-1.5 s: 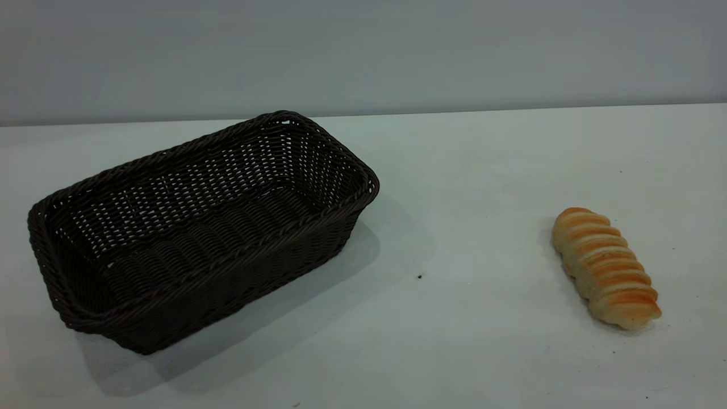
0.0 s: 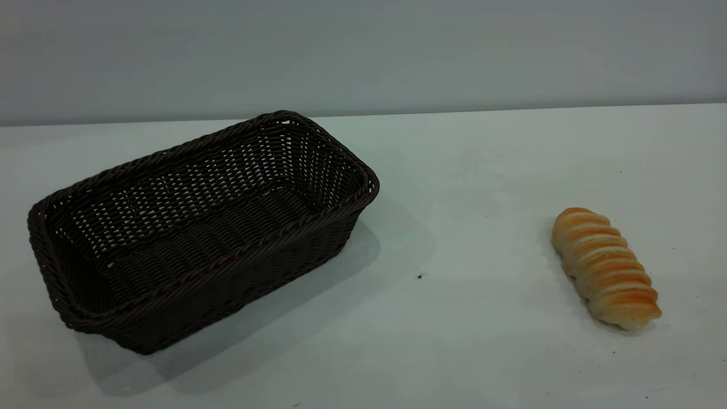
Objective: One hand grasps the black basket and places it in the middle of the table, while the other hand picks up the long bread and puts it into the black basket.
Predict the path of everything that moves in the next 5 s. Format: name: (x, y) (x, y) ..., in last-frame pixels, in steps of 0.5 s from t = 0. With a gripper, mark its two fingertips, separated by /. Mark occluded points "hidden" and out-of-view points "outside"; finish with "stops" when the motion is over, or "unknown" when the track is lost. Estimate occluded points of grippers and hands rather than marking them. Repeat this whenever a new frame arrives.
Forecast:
black wicker basket: (204, 231) (204, 231) (204, 231) (204, 231) (204, 231) (204, 231) (204, 228) (206, 231) (206, 231) (209, 230) (229, 228)
robot's left gripper: outside outside outside outside outside/(35, 248) (36, 263)/(95, 253) (36, 274)/(95, 263) (22, 251)/(84, 241) (8, 249)/(72, 241) (31, 266)/(91, 257) (77, 291)/(116, 283)

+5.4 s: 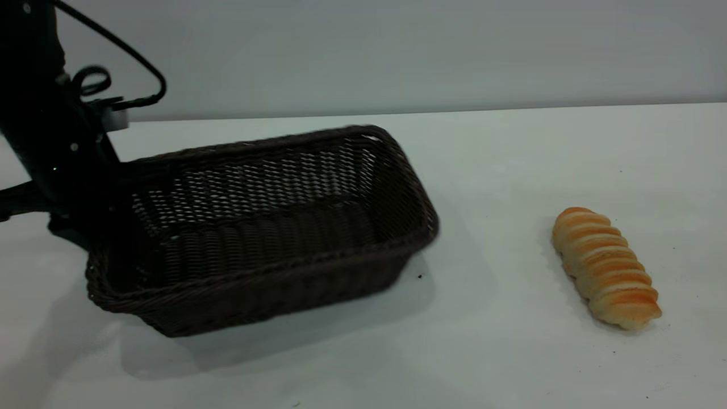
black wicker basket: (262, 232) (283, 240) (305, 248) (325, 252) stops
long ridged bread: (605, 268) (605, 268) (605, 268) (605, 268) (605, 268) (605, 269) (615, 213) (574, 170) (465, 184) (404, 203) (407, 229)
robot's left gripper: (120, 262)/(136, 260) (174, 258)/(185, 256) (188, 252)/(201, 249) (174, 235)/(225, 220) (132, 104)/(181, 91) outside outside outside outside outside outside
robot's right gripper: outside outside (695, 135)/outside (645, 199)/(690, 192) (616, 239)/(658, 233) (601, 275)/(639, 270) (641, 259)/(645, 258) (565, 123)/(568, 122) (417, 159)/(420, 157) (400, 183)/(429, 166) (552, 47)/(575, 38)

